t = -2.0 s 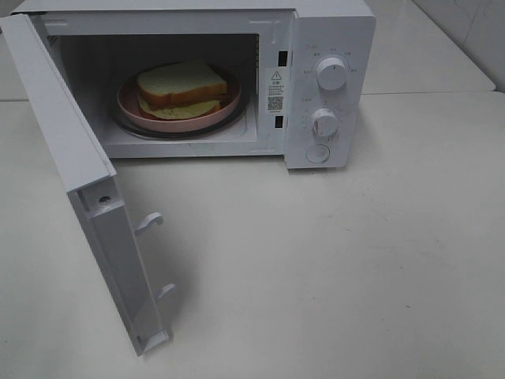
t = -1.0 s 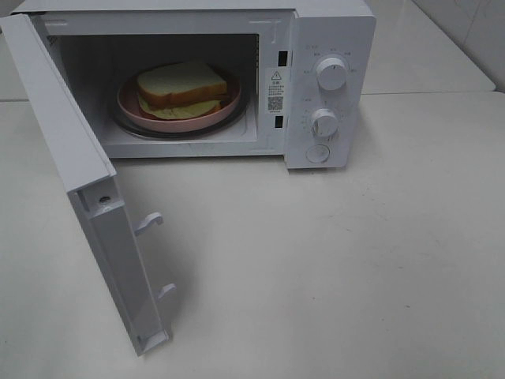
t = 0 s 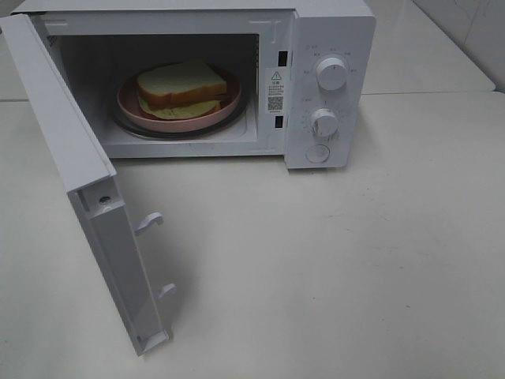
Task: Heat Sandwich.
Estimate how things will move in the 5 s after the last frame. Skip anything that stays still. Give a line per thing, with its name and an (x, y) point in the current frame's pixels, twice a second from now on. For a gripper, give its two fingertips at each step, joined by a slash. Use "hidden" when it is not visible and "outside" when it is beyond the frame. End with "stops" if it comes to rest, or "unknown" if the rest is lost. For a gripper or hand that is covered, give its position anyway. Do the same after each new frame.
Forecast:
white microwave door: (83, 171) (83, 171) (83, 171) (83, 171) (83, 171) (83, 171) (83, 171) (83, 171) (123, 152) (156, 119) (161, 100)
left gripper: outside outside outside outside outside outside outside (9, 118)/(16, 126) (72, 108)/(78, 115) (138, 77)/(145, 82) (173, 64)/(181, 68)

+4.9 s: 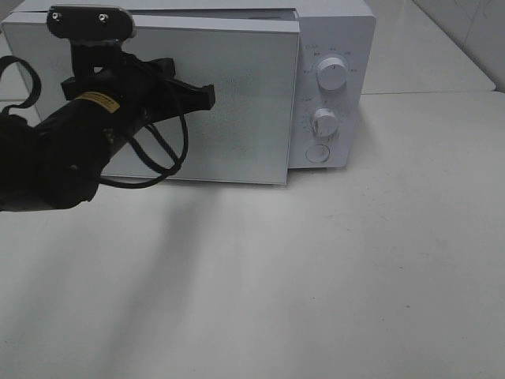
left gripper: (165, 63)/(173, 67) (208, 66)/(216, 69) (187, 58)/(196, 62) (217, 128)/(223, 136) outside outside outside outside outside outside outside

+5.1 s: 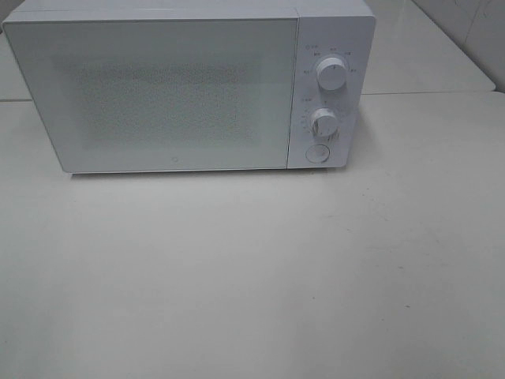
right gripper: outside outside outside outside outside outside (485, 79)/(498, 69) (444, 112)/(473, 110) (386, 135)/(423, 139) (350, 151)/(396, 156) (317, 144)/(366, 146)

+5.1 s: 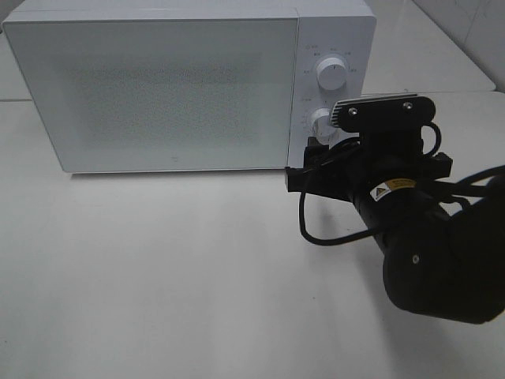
right gripper: (312, 143)/(361, 144) (307, 124)/(354, 125) (304, 122)/(349, 122) (304, 123)/(346, 123) (306, 122)/(344, 122) (309, 122)/(340, 122) (311, 120)/(337, 123) (313, 117)/(336, 128) (318, 112)/(331, 133) (324, 110)/(325, 136) (327, 109)/(323, 137)

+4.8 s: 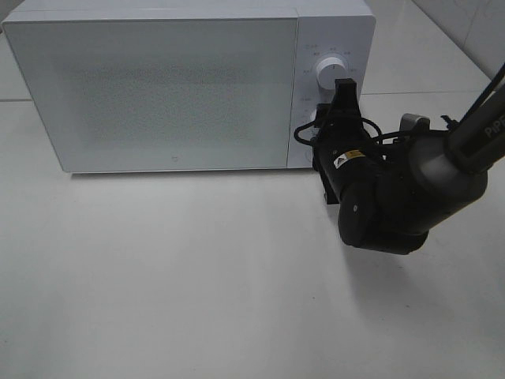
right gripper: (327, 110)/(323, 137) (327, 109)/(323, 137) (319, 104)/(319, 148) (313, 108)/(322, 170) (301, 135)/(331, 186) (313, 180)/(335, 190) (347, 216)/(352, 208) (407, 216)/(400, 201) outside outside outside

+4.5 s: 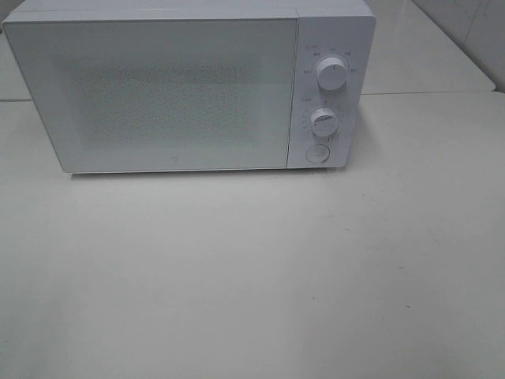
right gripper: outside outside outside outside outside outside (499, 65)/(503, 52) (468, 85)/(484, 77) (412, 120)/(440, 120) (357, 145)/(396, 149) (320, 159)/(367, 161)

